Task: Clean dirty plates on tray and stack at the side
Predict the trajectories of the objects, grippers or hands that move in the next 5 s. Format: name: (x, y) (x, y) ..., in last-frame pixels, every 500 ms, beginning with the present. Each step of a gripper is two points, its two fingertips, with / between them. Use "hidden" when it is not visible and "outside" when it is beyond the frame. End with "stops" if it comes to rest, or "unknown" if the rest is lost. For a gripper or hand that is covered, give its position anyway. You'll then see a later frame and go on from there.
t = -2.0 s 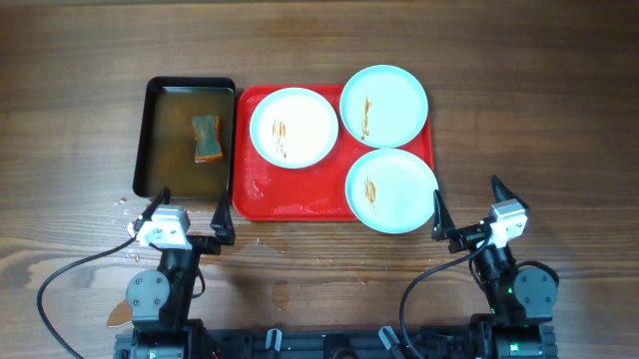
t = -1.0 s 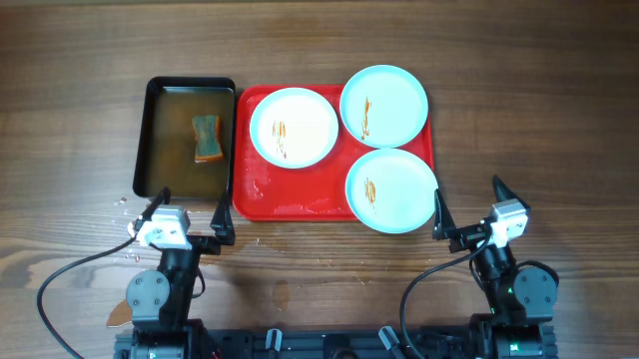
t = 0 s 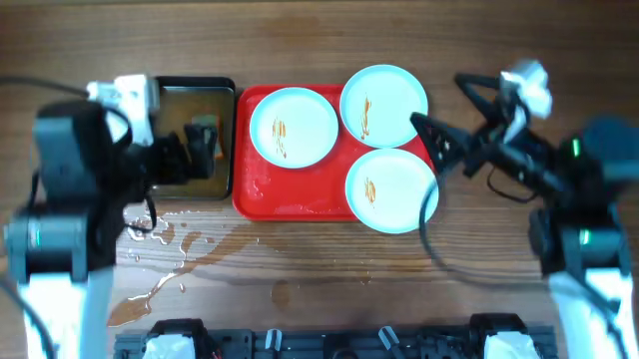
green and orange sponge: (208, 139) (208, 139) (208, 139) (208, 139) (208, 139) (208, 139) (212, 140) (200, 124) (190, 113) (193, 113) (243, 123)
robot's left gripper: (154, 132)/(213, 130) (172, 134)/(222, 125) (143, 126)/(191, 106) (148, 123)/(192, 101) (176, 119)/(210, 104) (200, 139)/(214, 134) (214, 136)/(216, 135) (195, 98)/(195, 98) (187, 103)/(187, 103) (187, 103)/(188, 103) (273, 119)/(273, 119)
robot's right gripper: (414, 116)/(454, 79) (388, 84)/(409, 93) (322, 89)/(364, 86) (331, 125)/(343, 127) (327, 132)/(327, 132) stops

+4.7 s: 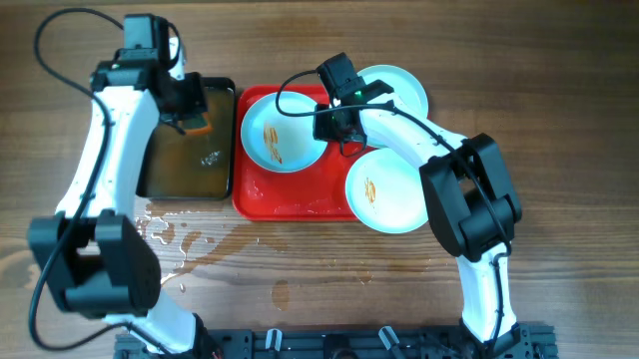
green and orange sponge: (196, 113) (275, 130) (273, 125) (281, 136) (289, 147) (291, 138) (269, 123) (244, 115) (235, 115) (248, 114) (253, 114)
light blue plate: (285, 132) (285, 132) (284, 126) (281, 131) (279, 137) (275, 139) (280, 135) (289, 132) (315, 111) (329, 95) (373, 100)
robot's left gripper: (194, 105)/(194, 105) (276, 127)/(276, 127) (264, 121)/(264, 121) (305, 138)/(306, 138) (265, 146)/(266, 146) (300, 131)/(300, 131) (299, 155)/(299, 155) (255, 109)/(255, 109) (232, 110)/(232, 110) (256, 113)/(256, 113) (254, 111)/(254, 111)
robot's right gripper: (327, 132)/(327, 132) (326, 132)/(327, 132) (325, 130)/(325, 130) (323, 132)/(323, 132) (320, 135)/(320, 136) (315, 136)/(315, 136) (312, 140)/(312, 140) (318, 140)/(318, 140) (362, 119)/(362, 119) (359, 101)/(359, 101) (402, 106)/(403, 106)

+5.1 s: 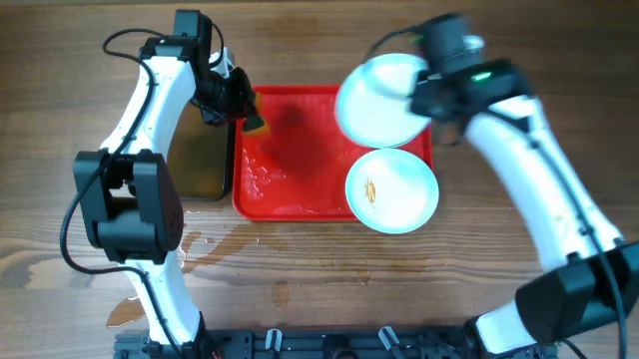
green and orange sponge: (254, 114) (254, 114) (258, 113) (259, 113) (260, 113) (260, 113) (260, 113) (263, 116) (268, 122) (287, 156) (288, 155)
light blue plate: (383, 102) (499, 139) (486, 146) (480, 143) stops
light blue plate: (391, 190) (391, 190) (391, 190) (391, 190) (364, 200) (319, 191) (299, 166) (297, 157) stops
robot's left gripper: (254, 111)/(254, 111) (255, 110)/(255, 110) (261, 109)/(261, 109) (260, 109)/(261, 109) (260, 109)/(260, 109) (260, 109)/(260, 109) (260, 108)/(261, 108) (270, 113)/(270, 113) (270, 114)/(270, 114) (278, 148)/(278, 148) (301, 150)/(301, 150)
robot's right gripper: (442, 99)/(443, 99) (538, 164)/(538, 164) (499, 169)/(508, 178) (450, 182)/(469, 192) (418, 205)/(419, 205) (348, 173)/(349, 173) (338, 163)/(338, 163) (334, 153)/(346, 156) (337, 156)/(338, 156) stops

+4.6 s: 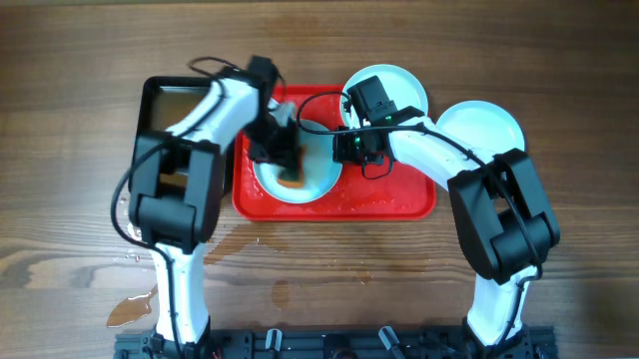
green and orange sponge: (292, 165) (287, 153) (287, 146) (289, 158) (305, 168) (283, 161) (267, 152) (256, 142) (249, 136) stops
light blue plate: (298, 162) (296, 158) (295, 156) (292, 160) (294, 155) (292, 153) (293, 152) (295, 151) (319, 130) (351, 82) (359, 69)
robot's left gripper: (298, 166)/(298, 166) (290, 132)/(290, 132) (300, 154)/(300, 154) (281, 159)/(281, 159) (320, 180)/(320, 180) (267, 155)/(267, 155) (266, 180)/(266, 180) (247, 131)/(247, 131) stops
robot's right gripper: (338, 155)/(339, 155) (337, 152)/(337, 152) (337, 154)/(337, 154) (332, 157)/(332, 157) (336, 155)/(336, 155) (336, 153)/(336, 153) (331, 155)/(331, 155) (326, 148)/(333, 150) (390, 100)/(391, 100) (388, 87)/(389, 87) (388, 68)/(388, 68)

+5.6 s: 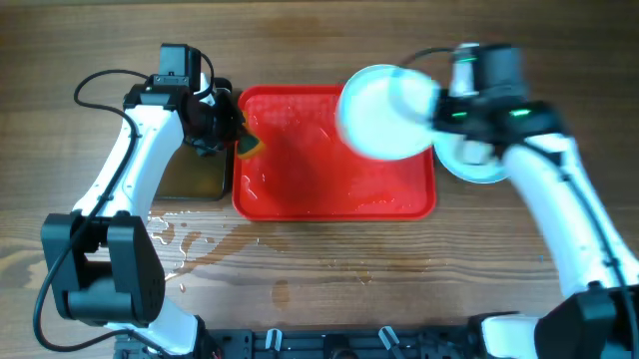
green and orange sponge: (248, 137) (250, 137) (258, 136) (259, 134) (259, 134) (259, 134) (259, 134) (259, 133) (291, 146) (307, 149) (300, 144)
light blue plate: (389, 113) (479, 141) stops
light blue plate: (383, 106) (383, 106) (383, 106) (383, 138) (384, 139) (370, 146) (338, 149) (322, 139) (319, 146) stops
robot's left gripper: (244, 131)/(244, 131) (245, 131)/(245, 131) (254, 130)/(254, 130) (257, 129)/(257, 129) (257, 129)/(257, 129) (257, 129)/(257, 129) (257, 129)/(257, 129) (257, 129)/(257, 129) (300, 138)/(301, 138) (303, 137)/(303, 137) (318, 159)/(318, 159)
robot's right gripper: (439, 108)/(439, 108) (515, 146)/(526, 157) (399, 111)/(414, 117) (385, 170)/(392, 173) (402, 109)/(427, 108) (398, 132)/(422, 126) (370, 144)/(371, 144) (362, 150)/(364, 150) (358, 153)/(359, 153) stops

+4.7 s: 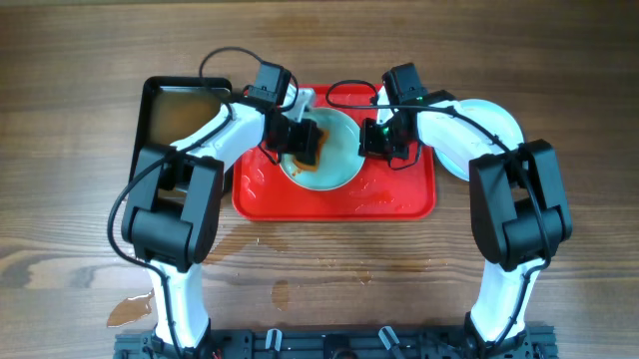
green and orange sponge: (312, 149) (292, 141) (318, 159) (322, 139) (310, 169) (300, 160) (291, 152) (283, 139) (275, 121) (268, 103) (267, 100)
light blue plate: (321, 149) (318, 151) (318, 150) (318, 149) (317, 153) (315, 154) (313, 156) (323, 150) (353, 135) (383, 119) (396, 89)
robot's left gripper: (317, 148)/(317, 148) (289, 138)/(289, 138) (323, 156)/(323, 156) (310, 127)/(310, 127) (323, 170)/(324, 170) (282, 152)/(282, 152) (326, 148)/(326, 148) (311, 183)/(311, 183) (274, 93)/(274, 93) stops
robot's right gripper: (361, 152)/(361, 153) (358, 153)/(359, 153) (358, 152)/(359, 152) (359, 152)/(359, 152) (358, 153)/(358, 153) (352, 154)/(352, 154) (354, 153)/(354, 154) (354, 153)/(354, 153) (359, 149)/(359, 149) (442, 115)/(442, 115) (431, 95)/(431, 95)

